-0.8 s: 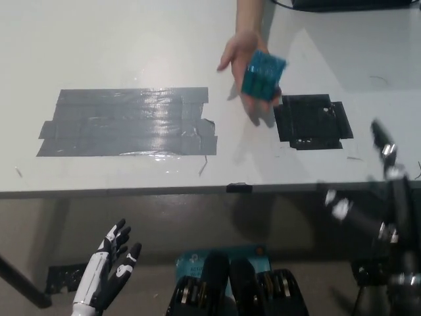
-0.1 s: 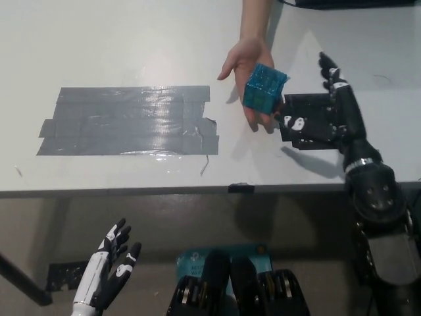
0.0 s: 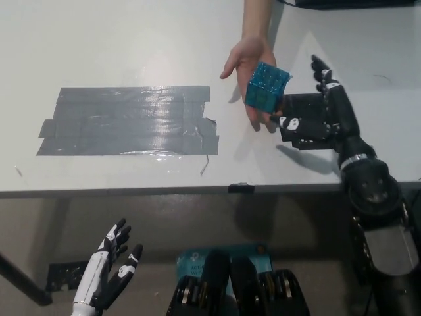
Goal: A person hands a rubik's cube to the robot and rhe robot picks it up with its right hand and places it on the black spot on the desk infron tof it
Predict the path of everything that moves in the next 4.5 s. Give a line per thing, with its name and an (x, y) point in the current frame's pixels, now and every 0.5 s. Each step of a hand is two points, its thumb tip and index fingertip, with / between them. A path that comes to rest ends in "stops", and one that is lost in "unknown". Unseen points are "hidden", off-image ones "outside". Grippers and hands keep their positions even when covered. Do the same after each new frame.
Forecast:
blue rubik's cube: (267, 88) (274, 88) (278, 83) (277, 83) (274, 76) (289, 52) (315, 80) (318, 104) (317, 112) (317, 112)
human hand: (221, 78)/(257, 130) (231, 78)/(264, 130) (233, 73)/(268, 128) (236, 67)/(264, 127) (226, 61)/(243, 92) outside outside outside outside outside
left robot hand: (140, 245)/(124, 219) (141, 244)/(124, 219) (141, 245)/(124, 218) (142, 242)/(126, 215) (143, 238)/(127, 211) stops
right robot hand: (270, 118)/(313, 55) (266, 108)/(295, 47) (262, 112)/(291, 51) (266, 108)/(290, 61) (269, 98)/(290, 59) (283, 75)/(305, 35) (307, 101)/(329, 64) (313, 114)/(335, 64) (331, 76)/(377, 24) (330, 131)/(385, 62)

